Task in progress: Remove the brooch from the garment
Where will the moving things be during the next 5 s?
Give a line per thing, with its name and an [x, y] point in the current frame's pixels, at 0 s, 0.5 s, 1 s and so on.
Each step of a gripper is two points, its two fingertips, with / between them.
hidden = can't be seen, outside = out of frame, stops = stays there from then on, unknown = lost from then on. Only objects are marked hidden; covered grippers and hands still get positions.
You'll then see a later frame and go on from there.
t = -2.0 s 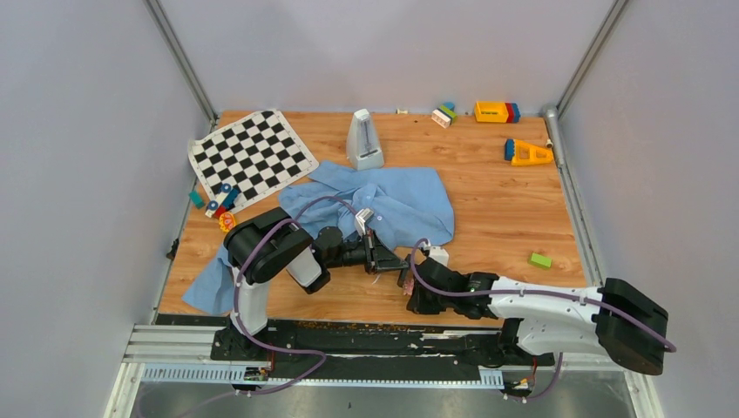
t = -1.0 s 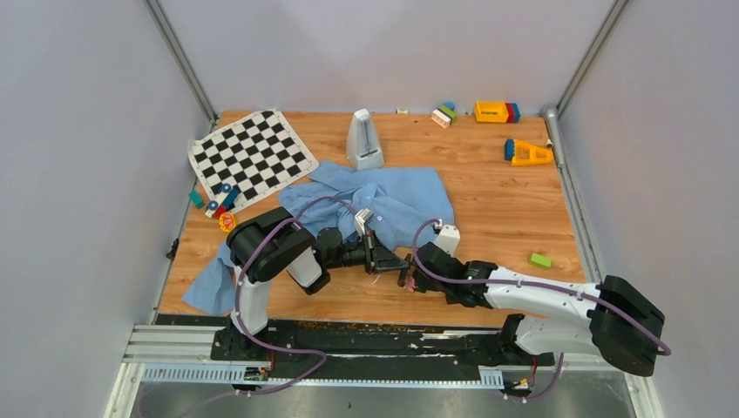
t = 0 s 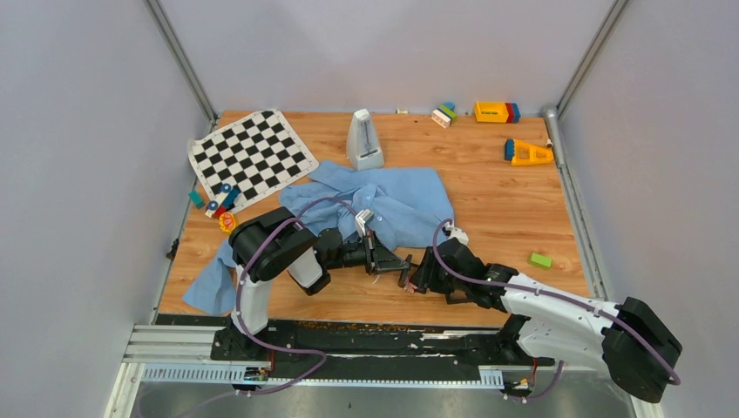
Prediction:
robot's left gripper: [409, 265]/[409, 265] [409, 265]/[409, 265] [409, 265]/[409, 265] [409, 265]/[409, 265] [409, 265]/[409, 265] [409, 265]/[409, 265] [409, 265]/[409, 265] [414, 265]/[414, 265] [409, 268]/[427, 270] [368, 245]/[394, 253] [310, 228]/[340, 228]
robot's right gripper: [411, 280]/[422, 282] [408, 282]/[420, 284] [410, 283]/[418, 285] [411, 282]/[415, 283] [409, 279]/[410, 280] [415, 274]/[416, 274] [416, 275]/[422, 277] [430, 265]/[442, 270] [436, 268]/[449, 274] [427, 279]/[435, 282] [409, 279]/[419, 279]

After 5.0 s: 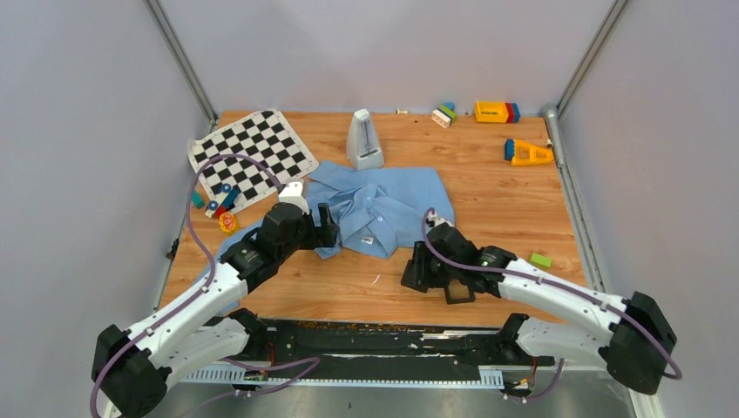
blue shirt: [349, 219] [349, 219] [349, 222] [350, 229] [357, 231] [357, 233] [348, 236] [344, 240] stops
pink brooch: hidden hidden [431, 244] hidden hidden [460, 264] hidden hidden hidden hidden hidden
silver leaf brooch: hidden hidden hidden hidden hidden [365, 251] [360, 247] hidden hidden [349, 262] [349, 265]
black square display case: [417, 276] [422, 263] [437, 248] [452, 258] [457, 262] stops
robot's left gripper: [309, 228]/[338, 227] [328, 231]/[351, 232] [352, 232]/[355, 232] [405, 279]/[411, 281] [351, 240]/[367, 242] [330, 251]/[341, 251] [341, 260]/[352, 262] [340, 257]/[353, 259] [350, 258]/[359, 261] [346, 260]/[346, 260] [348, 262]/[348, 262]
robot's right gripper: [405, 281]/[414, 282] [418, 279]/[420, 279] [434, 244]/[444, 247] [414, 251]/[433, 254] [383, 271]/[402, 269] [379, 251]/[388, 251] [369, 246]/[370, 246] [364, 258]/[365, 258] [363, 259]/[364, 259] [367, 262]/[368, 262] [364, 271]/[379, 268]

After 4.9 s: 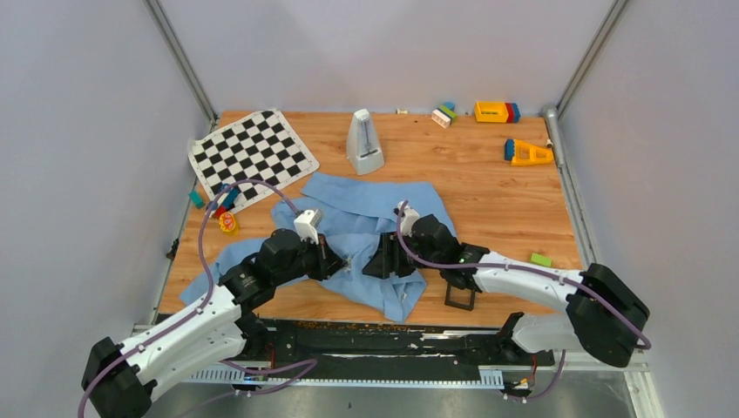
silver leaf brooch: [348, 264] [358, 272] [362, 268] [364, 270] [364, 270] [356, 254] [354, 248] [360, 254] [364, 260] [368, 265] [367, 269]
robot's left gripper: [347, 262]/[347, 262] [360, 267]/[360, 267] [360, 265]/[360, 265] [365, 265]/[365, 265] [364, 267]/[364, 267] [356, 258]/[356, 258] [346, 233]/[346, 233] [363, 260]/[363, 260] [365, 260]/[365, 260] [360, 257]/[364, 260] [355, 260]/[367, 264]
robot's right gripper: [363, 270]/[378, 268] [359, 266]/[366, 263] [367, 270]/[374, 268] [366, 269]/[369, 268] [367, 268]/[368, 268] [371, 271]/[377, 269] [374, 271]/[382, 269] [374, 259]/[379, 256] [374, 261]/[375, 260] stops

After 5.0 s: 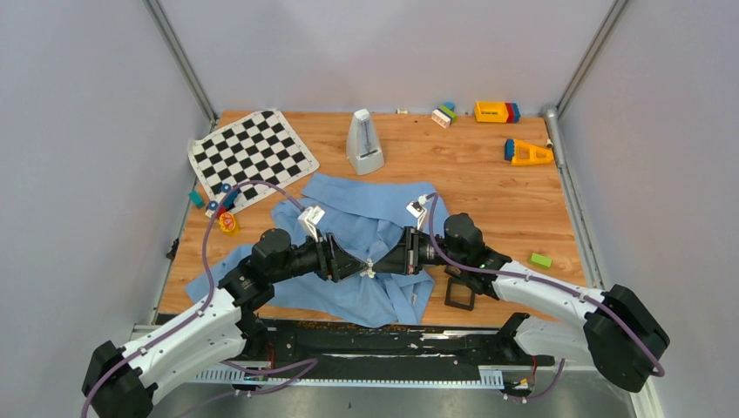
blue shirt: [344, 252] [344, 252] [344, 252] [344, 252] [344, 252] [344, 252] [344, 252] [344, 252] [344, 252] [343, 251] [331, 239]
silver leaf brooch: [367, 269] [366, 270] [366, 270] [364, 271] [364, 272] [364, 272] [365, 270] [366, 268] [367, 270] [389, 302] [349, 243]
robot's left gripper: [356, 260]/[367, 265] [358, 260]/[367, 264] [361, 261]/[367, 265] [363, 263]/[367, 265] [365, 264]/[366, 266] [361, 265]/[364, 266] [356, 263]/[362, 268] [361, 268]/[362, 269] [363, 268]/[363, 268] [388, 303]/[388, 303] [348, 241]/[348, 241]
robot's right gripper: [373, 267]/[373, 267] [371, 268]/[371, 268] [370, 268]/[370, 268] [368, 267]/[368, 267] [367, 268]/[368, 268] [368, 268]/[368, 268] [369, 268]/[369, 268] [371, 267]/[371, 267] [376, 269]/[379, 270] [425, 279]/[439, 284] [442, 287]/[457, 292]

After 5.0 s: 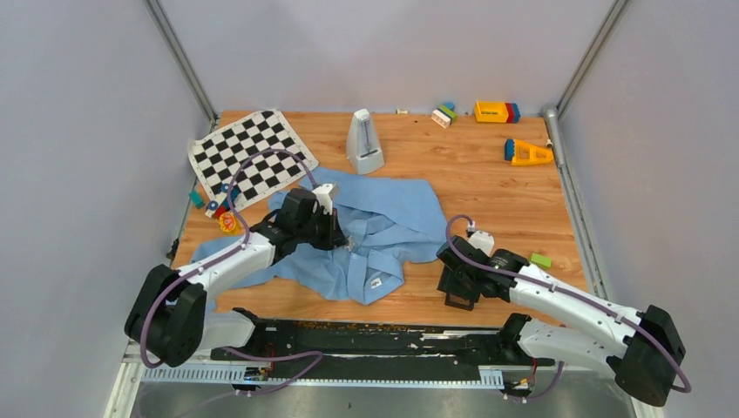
silver leaf brooch: [349, 244] [349, 236] [351, 237] [352, 238] [355, 242] [368, 252] hidden hidden [393, 244] [394, 271] [405, 275]
black square display case: [460, 294] [460, 294] [460, 294] [460, 294] [453, 294] [424, 291] [411, 287] stops
robot's left gripper: [347, 243]/[347, 243] [345, 237]/[345, 237] [347, 237]/[347, 237] [348, 239]/[348, 239] [349, 240]/[349, 240] [363, 252]/[363, 252] [379, 256]/[379, 256] [371, 242]/[371, 242] [389, 245]/[389, 245] [392, 271]/[392, 271] [403, 276]/[403, 276]
robot's right gripper: [442, 287]/[457, 292] [443, 286]/[453, 289] [443, 285]/[452, 288] [446, 288]/[452, 289] [447, 290]/[448, 291] [416, 285]/[418, 286] [410, 278]/[410, 278] [413, 269]/[413, 269] stops

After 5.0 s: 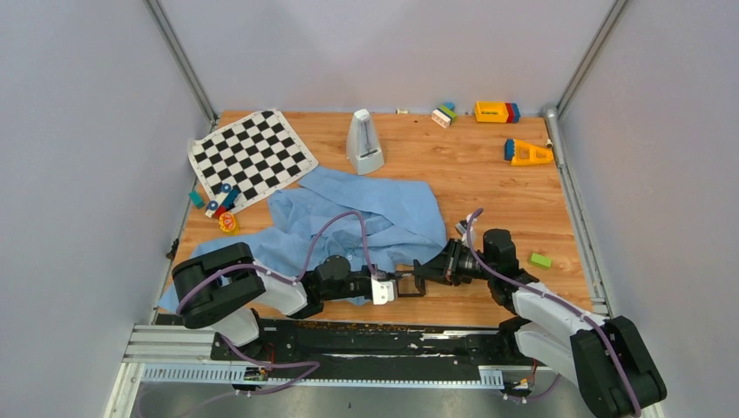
silver leaf brooch: [405, 275] [406, 278] [407, 283] [408, 284] [410, 286] [415, 282] [431, 279] stops
black square display case: [411, 283] [411, 285] [411, 286] [411, 286] [412, 287] [418, 283] [433, 281] stops
robot's left gripper: [403, 276]/[403, 276] [408, 279]/[408, 279] [411, 284]/[411, 284] [408, 281]/[408, 281] [408, 284]/[407, 297] [405, 272]/[406, 285] [393, 255]/[397, 268] [364, 227]/[382, 252] [280, 198]/[312, 202] [246, 208]/[276, 206] [246, 203]/[277, 201]
robot's right gripper: [415, 271]/[415, 271] [415, 274]/[415, 274] [415, 274]/[415, 274] [415, 274]/[416, 275] [416, 275]/[416, 275] [420, 273]/[421, 274] [431, 270]/[436, 273] [447, 248]/[455, 252] [479, 201]/[507, 214] [484, 207]/[516, 216] [492, 203]/[524, 210]

